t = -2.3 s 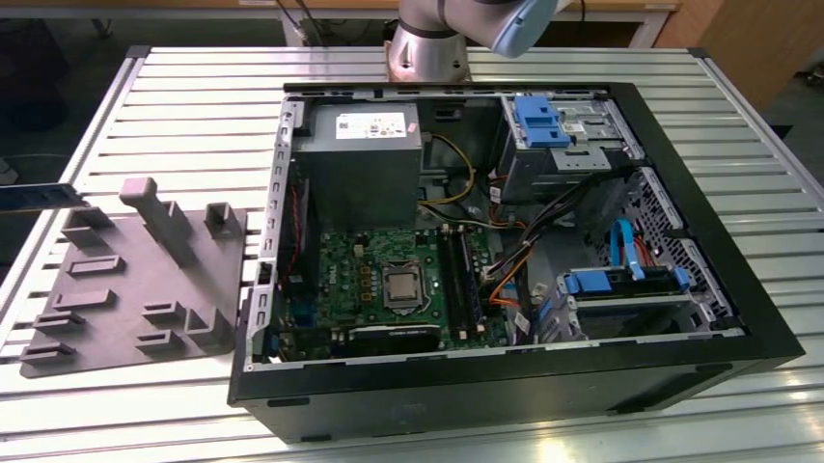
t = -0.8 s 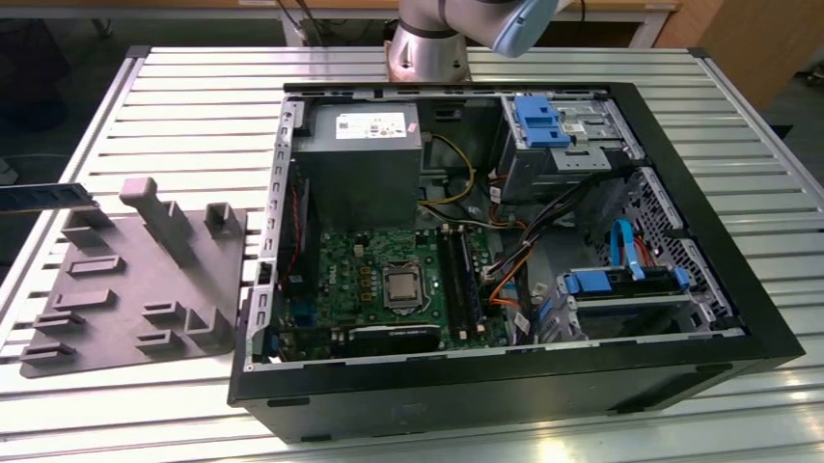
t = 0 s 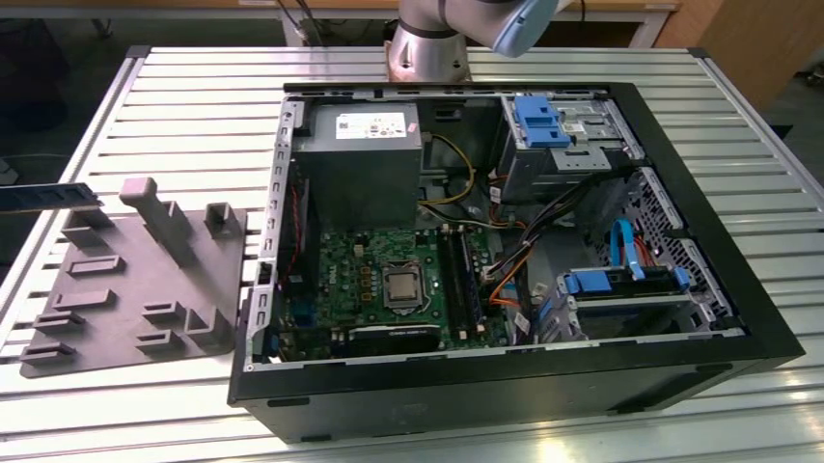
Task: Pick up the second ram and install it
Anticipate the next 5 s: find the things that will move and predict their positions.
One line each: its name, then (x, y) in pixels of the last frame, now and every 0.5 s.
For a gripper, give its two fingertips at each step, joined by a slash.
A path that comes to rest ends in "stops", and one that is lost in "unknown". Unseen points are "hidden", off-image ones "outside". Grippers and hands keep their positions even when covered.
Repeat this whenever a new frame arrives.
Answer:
RAM stick: (0, 199) (2, 199) (5, 199) (7, 199) (9, 199) (11, 198) (13, 198) (16, 198) (18, 198) stops
gripper: outside outside outside outside outside outside outside outside outside stops

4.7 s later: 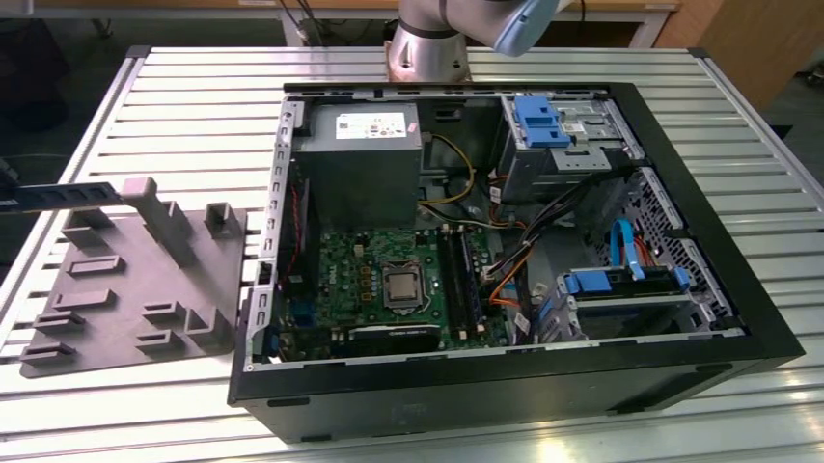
RAM stick: (22, 198) (24, 198) (26, 198) (28, 198) (32, 198) (34, 198) (37, 198) (40, 198) (43, 198) stops
gripper: (1, 202)/outside (3, 202)/(2, 204) (6, 202)/(5, 204) (8, 202)/(7, 204) (11, 202)/(10, 204) (14, 202)/(13, 204) (16, 202)/(16, 203) (19, 202)/(18, 203) (22, 201)/(21, 203) stops

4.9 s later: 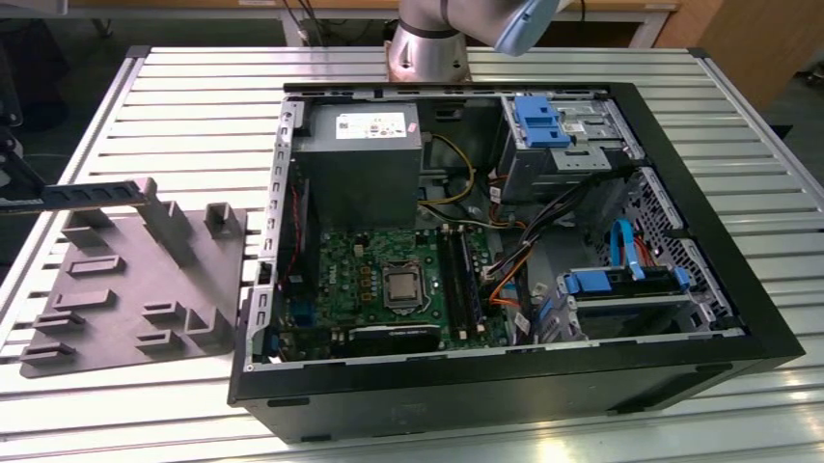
RAM stick: (46, 198) (49, 198) (51, 198) (54, 198) (57, 197) (59, 197) (61, 197) (63, 197) (66, 197) stops
gripper: (27, 201)/(26, 203) (29, 201)/(28, 203) (32, 201)/(31, 203) (34, 201)/(33, 203) (37, 201)/(36, 203) (39, 201)/(38, 203) (41, 201)/(40, 203) (43, 200)/(42, 202) (45, 200)/(44, 202) stops

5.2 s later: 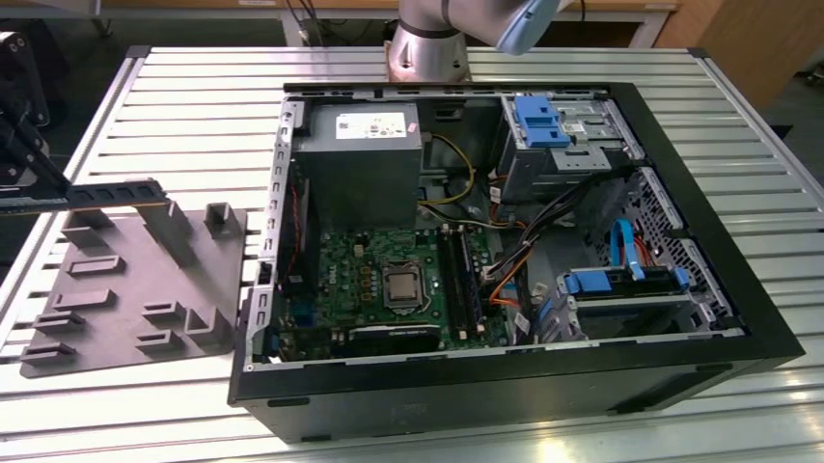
RAM stick: (71, 197) (74, 197) (78, 197) (82, 197) (86, 197) (89, 197) (92, 197) (95, 197) (98, 197) stops
gripper: (51, 200)/(51, 202) (56, 200)/(55, 202) (60, 200)/(59, 202) (64, 200)/(64, 202) (68, 199)/(67, 201) (71, 199)/(70, 201) (74, 199)/(74, 201) (77, 199)/(76, 201) (80, 199)/(79, 201) stops

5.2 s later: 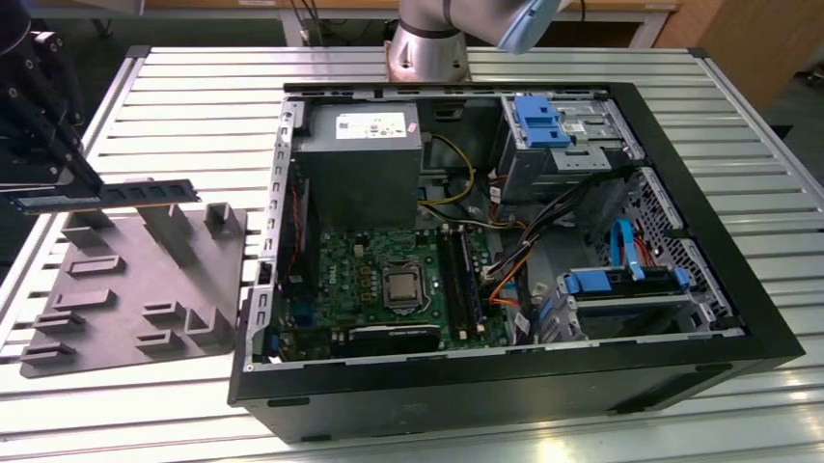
RAM stick: (103, 195) (105, 195) (108, 195) (117, 195) (136, 194) (142, 194) (147, 194) (152, 194) (157, 194) (160, 194) (163, 194)
gripper: (85, 199)/(84, 201) (87, 199)/(87, 201) (90, 199)/(89, 200) (92, 198)/(91, 200) (121, 197)/(120, 199) (125, 197)/(125, 199) (130, 197)/(130, 199) (134, 197)/(134, 199) (140, 196)/(139, 198) (144, 196)/(143, 198) (147, 196)/(146, 198)

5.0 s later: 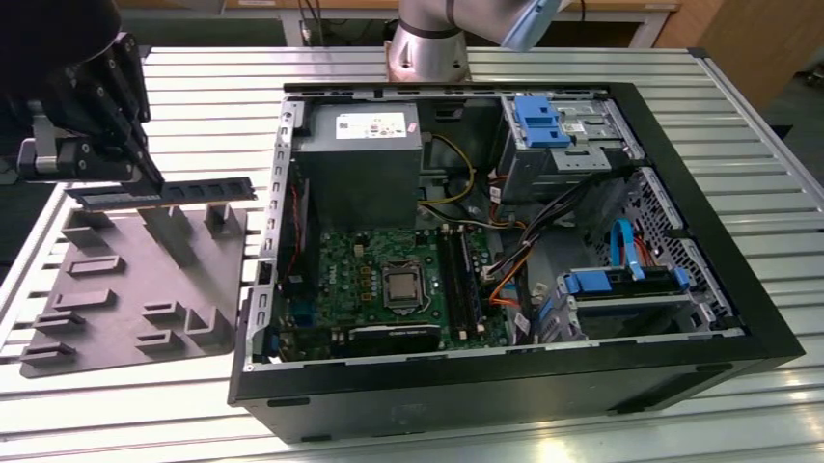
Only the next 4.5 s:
RAM stick: (163, 194) (165, 194) (167, 194) (169, 194) (171, 193) (173, 193) (175, 193) (176, 193) stops
gripper: (147, 196)/(146, 198) (149, 196)/(148, 198) (150, 196)/(149, 198) (152, 196)/(151, 198) (154, 196)/(154, 198) (156, 196)/(156, 197) (158, 196)/(157, 197) (159, 196)/(159, 197) (162, 195)/(161, 197) (167, 195)/(166, 197)

